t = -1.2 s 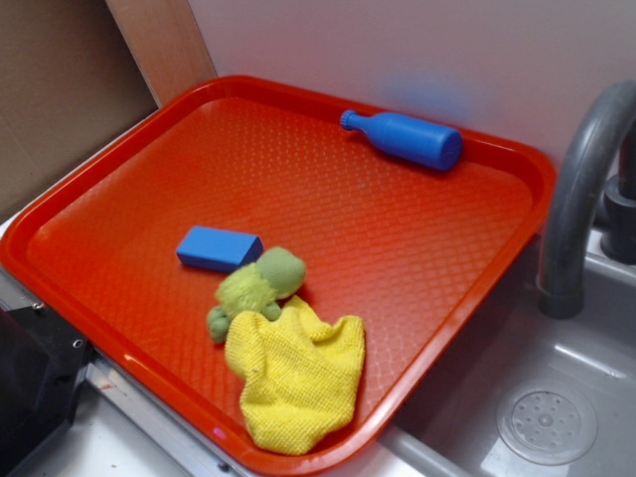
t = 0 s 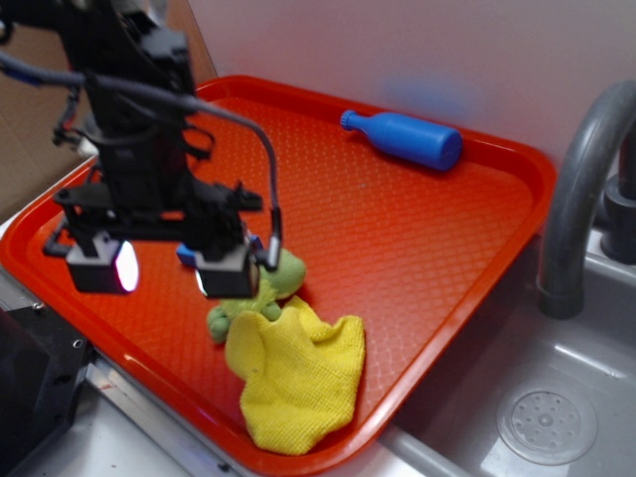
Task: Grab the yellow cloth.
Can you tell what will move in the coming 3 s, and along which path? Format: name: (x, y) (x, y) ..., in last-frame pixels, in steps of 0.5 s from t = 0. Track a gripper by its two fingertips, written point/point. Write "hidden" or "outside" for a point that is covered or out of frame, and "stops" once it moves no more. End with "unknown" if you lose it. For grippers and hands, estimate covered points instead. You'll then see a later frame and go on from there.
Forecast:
yellow cloth: (297, 375) (299, 377) (302, 379) (292, 364) (236, 257) (145, 149) (106, 84)
black robot gripper: (107, 279)/(225, 284) (178, 332)/(282, 351) (219, 370)/(314, 395) (229, 368)/(300, 391) (178, 258)/(214, 278) (95, 152)/(124, 168) (64, 88)/(87, 103)

